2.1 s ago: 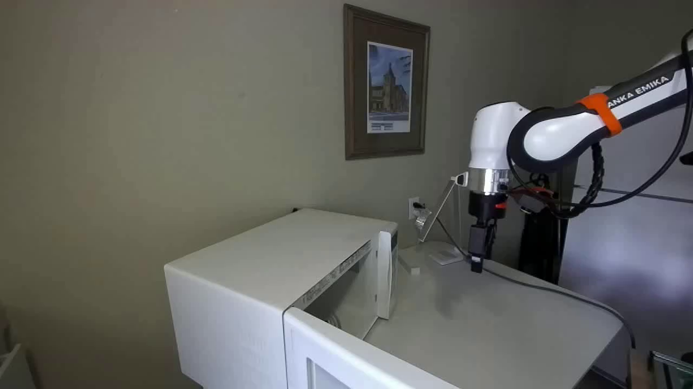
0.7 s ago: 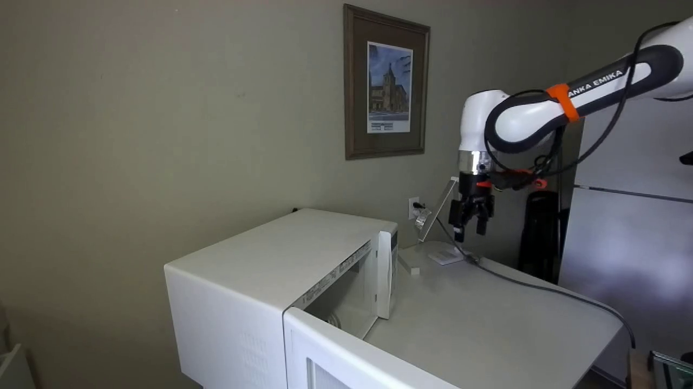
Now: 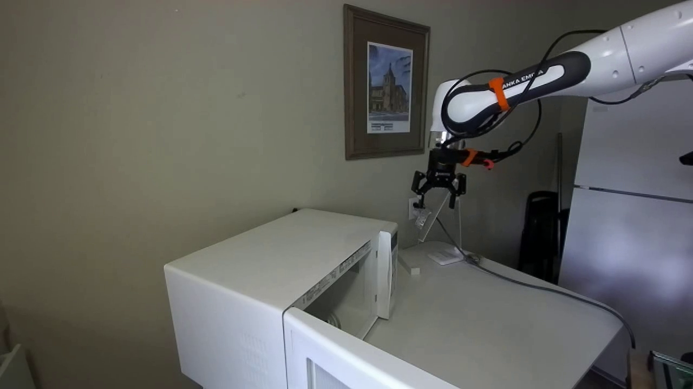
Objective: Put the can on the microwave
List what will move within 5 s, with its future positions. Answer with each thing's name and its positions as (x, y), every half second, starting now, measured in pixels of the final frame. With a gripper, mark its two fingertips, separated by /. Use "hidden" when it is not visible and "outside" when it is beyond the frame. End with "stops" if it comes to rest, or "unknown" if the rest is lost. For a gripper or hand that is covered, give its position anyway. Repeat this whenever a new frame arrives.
gripper: (451, 208)/(422, 207) (435, 202)/(408, 199) (435, 202)/(408, 198) (422, 204)/(396, 199) (402, 218)/(378, 211) (390, 234)/(368, 226) (389, 235)/(367, 227) (387, 238)/(365, 230) (383, 249)/(361, 240) (380, 254)/(359, 244) (375, 258)/(356, 247)

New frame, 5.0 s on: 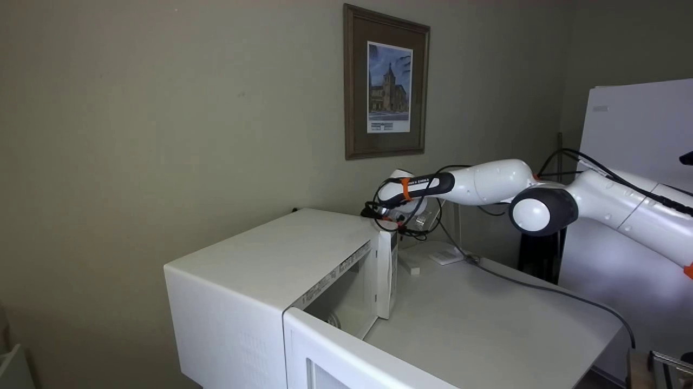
silver can: hidden hidden hidden hidden hidden hidden hidden hidden hidden (385, 236) (392, 213)
gripper: (375, 258)/(356, 247) (371, 259)/(353, 247) (373, 262)/(354, 250) (376, 265)/(357, 254) (381, 266)/(361, 257) (384, 265)/(363, 256) (379, 262)/(364, 256) (378, 261)/(364, 255) (380, 254)/(366, 249) (397, 224)/(381, 223) (401, 199)/(385, 198)

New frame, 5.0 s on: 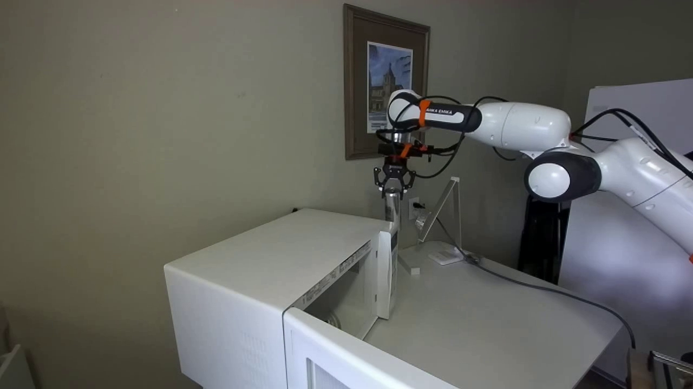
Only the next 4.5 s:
silver can: (392, 213) (388, 185) (379, 186) (373, 192) (371, 199) stops
gripper: (401, 199)/(385, 198) (398, 176)/(381, 174) (388, 174)/(370, 170) (383, 180)/(364, 175) (381, 187)/(363, 183) (385, 188)/(360, 183) (385, 186)/(357, 180) (379, 175)/(350, 166) (381, 157)/(355, 149) (391, 130)/(372, 126)

